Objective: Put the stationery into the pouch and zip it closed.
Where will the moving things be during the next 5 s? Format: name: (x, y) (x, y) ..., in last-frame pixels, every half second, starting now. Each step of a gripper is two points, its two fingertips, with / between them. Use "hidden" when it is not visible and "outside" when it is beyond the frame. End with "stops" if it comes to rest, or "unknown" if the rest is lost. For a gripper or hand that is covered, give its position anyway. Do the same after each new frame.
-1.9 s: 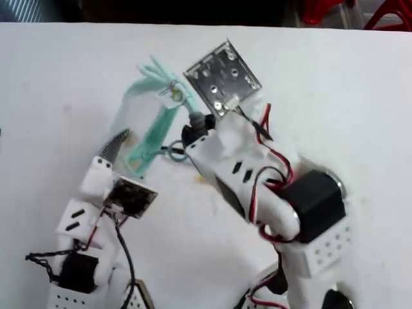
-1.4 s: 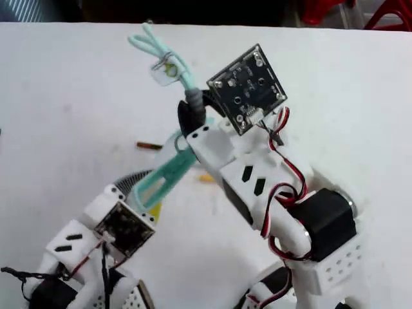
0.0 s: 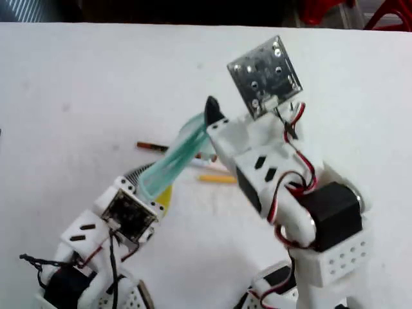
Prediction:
translucent mint zipper pouch: (177, 156) (126, 132) (127, 138) (131, 141) (129, 143) (118, 143) (109, 143) (106, 143) (103, 143) (107, 144) (122, 145)
black and brown pen: (177, 151) (177, 151) (177, 151) (177, 151) (177, 151) (177, 151) (177, 149) (179, 146) (180, 144) (185, 139) (198, 130)
left gripper: (161, 162)/(173, 171) (115, 140)/(126, 140) (116, 142)/(128, 142) (124, 143)/(138, 144) (121, 145)/(135, 146) (105, 145)/(118, 145) (97, 146)/(110, 144) (93, 146)/(106, 144) (90, 147)/(103, 144) (94, 148)/(107, 145) (109, 148)/(122, 147)
right gripper: (210, 97)/(261, 80) (213, 111)/(277, 77) (227, 129)/(270, 113) (220, 138)/(256, 122) (204, 145)/(231, 131) (183, 152)/(200, 138) (179, 154)/(191, 142) (179, 151)/(189, 141) (180, 148)/(187, 140) (185, 144)/(192, 137) (198, 136)/(206, 131)

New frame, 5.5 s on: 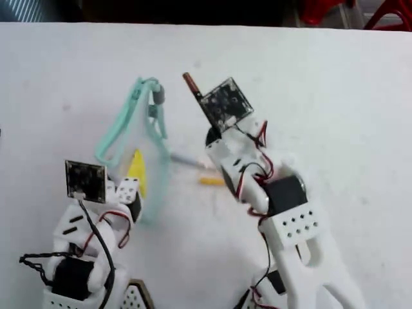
translucent mint zipper pouch: (136, 147) (138, 151) (139, 155) (140, 160) (138, 162) (137, 163) (138, 163) (140, 162) stops
black and brown pen: (211, 120) (214, 115) (217, 109) (220, 103) (179, 95) (139, 88) (130, 101) (142, 129) hidden hidden hidden
left gripper: (125, 148)/(138, 149) (133, 152)/(147, 154) (141, 155)/(156, 159) (149, 159)/(165, 164) (148, 164)/(165, 170) (148, 168)/(165, 176) (146, 172)/(163, 180) (143, 176)/(160, 184) (149, 168)/(166, 175) (143, 164)/(159, 169) (142, 165)/(158, 169)
right gripper: (211, 129)/(220, 124) (213, 123)/(223, 118) (215, 117)/(225, 113) (216, 111)/(227, 107) (174, 103)/(186, 98) (133, 95)/(145, 90) (121, 103)/(138, 94) (130, 122)/(153, 107) (182, 118)/(211, 101) (225, 128)/(255, 116) (246, 143)/(271, 135)

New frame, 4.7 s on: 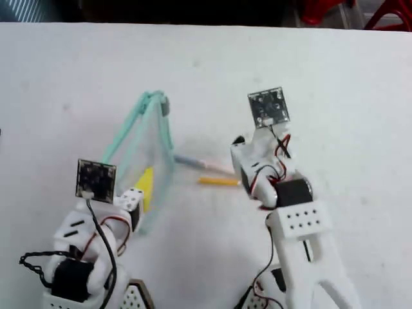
translucent mint zipper pouch: (143, 160) (142, 160) (142, 160) (130, 158) (129, 158) (129, 158) (129, 158) (141, 153) (178, 146) (177, 145) (161, 145)
white and lavender pen: (206, 165) (206, 165) (206, 165) (206, 165) (206, 165) (205, 167) (211, 148) (224, 144) (245, 142) (237, 142) (225, 144)
yellow pen: (241, 183) (241, 183) (241, 183) (241, 183) (241, 183) (241, 188) (236, 217) (235, 223) stops
left gripper: (138, 164)/(152, 167) (145, 165)/(162, 171) (146, 166)/(162, 171) (133, 161)/(149, 164) (132, 160)/(148, 163) (132, 160)/(147, 163) (132, 159)/(148, 162) (139, 153)/(159, 156) (145, 155)/(180, 164) (142, 166)/(173, 175) (139, 167)/(159, 171)
right gripper: (239, 136)/(269, 128) (250, 148)/(273, 140) (248, 154)/(267, 140) (214, 169)/(232, 154) (198, 172)/(216, 158) (194, 170)/(205, 160) (203, 148)/(212, 142) (217, 142)/(227, 138) (237, 139)/(250, 137) (229, 139)/(242, 137) (217, 140)/(229, 137)

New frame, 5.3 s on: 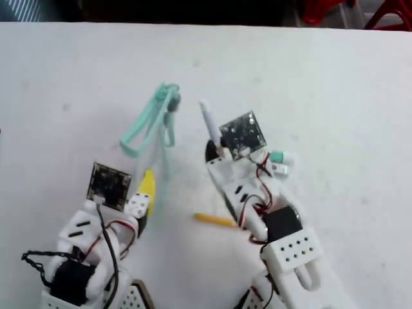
translucent mint zipper pouch: (151, 145) (160, 129) (169, 113) (158, 99) (162, 109) (170, 123) (168, 131) (166, 136) (166, 138) (166, 143) (166, 143)
white and lavender pen: (218, 145) (220, 151) (221, 156) (221, 156) (221, 156) (221, 156) (221, 156) (221, 156) (221, 156) (221, 156) (232, 118)
left gripper: (138, 167)/(150, 169) (142, 152)/(159, 154) (145, 137)/(168, 139) (143, 115)/(160, 116) (151, 117)/(166, 118) (159, 128)/(174, 130) (160, 141)/(176, 144) (160, 148)/(177, 153) (160, 150)/(178, 156) (140, 154)/(167, 158) (140, 154)/(167, 157)
right gripper: (210, 140)/(222, 137) (211, 146)/(223, 143) (212, 152)/(223, 149) (212, 152)/(223, 149) (212, 152)/(223, 149) (212, 152)/(223, 149) (212, 152)/(223, 149) (212, 152)/(223, 149) (212, 152)/(223, 149) (212, 152)/(223, 149) (221, 107)/(234, 105)

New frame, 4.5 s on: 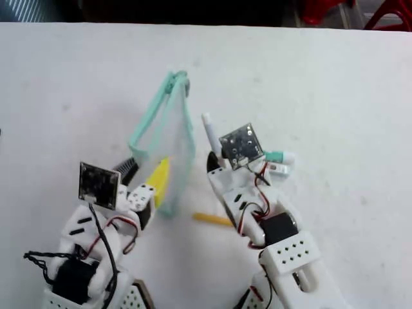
translucent mint zipper pouch: (166, 143) (166, 143) (177, 143) (179, 145) (179, 145) (179, 145) (179, 145) (179, 145) (181, 146) (181, 146) (178, 146)
white and lavender pen: (221, 156) (232, 118) (188, 89) (152, 92) (163, 109) (167, 109) (176, 102) (175, 115) hidden hidden hidden
left gripper: (140, 154)/(167, 158) (140, 154)/(167, 157) (153, 160)/(180, 167) (154, 160)/(180, 167) (154, 160)/(181, 167) (154, 160)/(181, 167) (154, 160)/(182, 166) (154, 160)/(181, 167) (159, 162)/(186, 173) (161, 162)/(190, 174) (157, 162)/(188, 171)
right gripper: (212, 152)/(223, 149) (221, 107)/(234, 105) (174, 83)/(193, 73) (136, 82)/(151, 73) (151, 100)/(165, 90) (156, 103)/(174, 93) (165, 97)/(186, 89) (164, 111)/(182, 102) (161, 112)/(193, 89) (193, 99)/(232, 75) (241, 123)/(273, 102)

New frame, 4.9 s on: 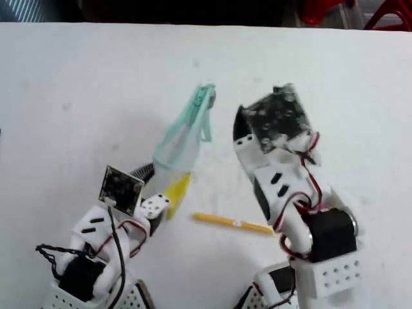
translucent mint zipper pouch: (181, 146) (167, 145) stops
yellow pen: (235, 223) (235, 223) (235, 223) (235, 223) hidden hidden hidden hidden hidden (270, 191) (306, 166)
left gripper: (160, 162)/(191, 172) (142, 163)/(179, 167) stops
right gripper: (241, 106)/(277, 87) (238, 191)/(259, 164) (245, 217)/(256, 194) (245, 227)/(254, 204) (230, 236)/(235, 214) (230, 232)/(233, 217) (230, 228)/(232, 219) (236, 229)/(239, 221) (243, 222)/(248, 214) (265, 197)/(274, 192) (298, 171)/(309, 172)

